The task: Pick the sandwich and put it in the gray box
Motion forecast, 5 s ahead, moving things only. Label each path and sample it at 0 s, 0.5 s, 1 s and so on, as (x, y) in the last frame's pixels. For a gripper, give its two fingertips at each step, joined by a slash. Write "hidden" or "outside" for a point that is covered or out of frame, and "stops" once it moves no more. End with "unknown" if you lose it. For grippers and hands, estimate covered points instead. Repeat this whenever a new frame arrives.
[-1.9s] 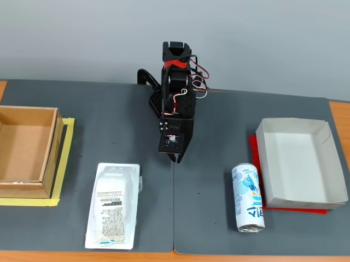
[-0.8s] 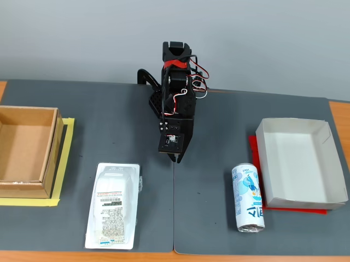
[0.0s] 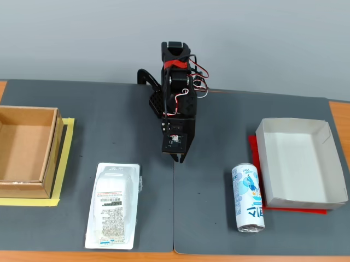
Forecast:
gripper: (180, 163)/(179, 163) (180, 163)/(180, 163) (180, 162)/(180, 162) (175, 157)/(175, 157) (155, 160)/(155, 160) (134, 163)/(133, 163) (117, 177)/(116, 177) (121, 182)/(121, 182) (125, 182)/(105, 180) (128, 180)/(95, 179) (126, 188)/(93, 188)

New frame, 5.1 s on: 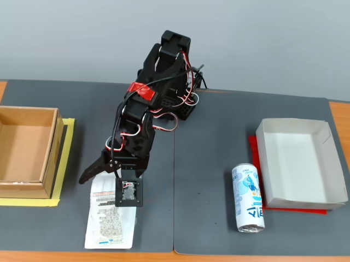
sandwich in white plastic pack: (112, 206) (110, 207) (108, 207) (108, 207) (115, 205) (191, 184) (268, 164) (322, 150) (334, 148) (333, 154) (322, 166)
gripper: (125, 190)/(93, 190) (124, 197)/(92, 197) (121, 200)/(111, 200) (121, 197)/(116, 197) (128, 191)/(123, 191) (186, 177)/(181, 177) (273, 149)/(269, 151) (318, 127)/(316, 130) (338, 130)/(337, 133) (338, 136)/(338, 139) (338, 137)/(337, 144)

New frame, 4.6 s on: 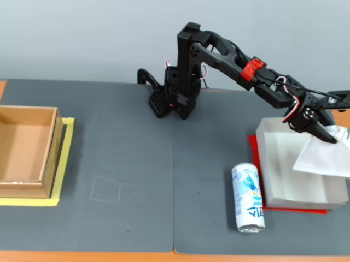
sandwich in white plastic pack: (332, 155) (319, 168) (311, 176) stops
gripper: (338, 137)/(337, 140) (337, 138)/(334, 149) (336, 139)/(333, 151) (332, 145)/(332, 145) (296, 163)/(296, 163) (244, 167)/(244, 167) (210, 165)/(210, 165) (192, 160)/(192, 160) (182, 158)/(182, 158) stops

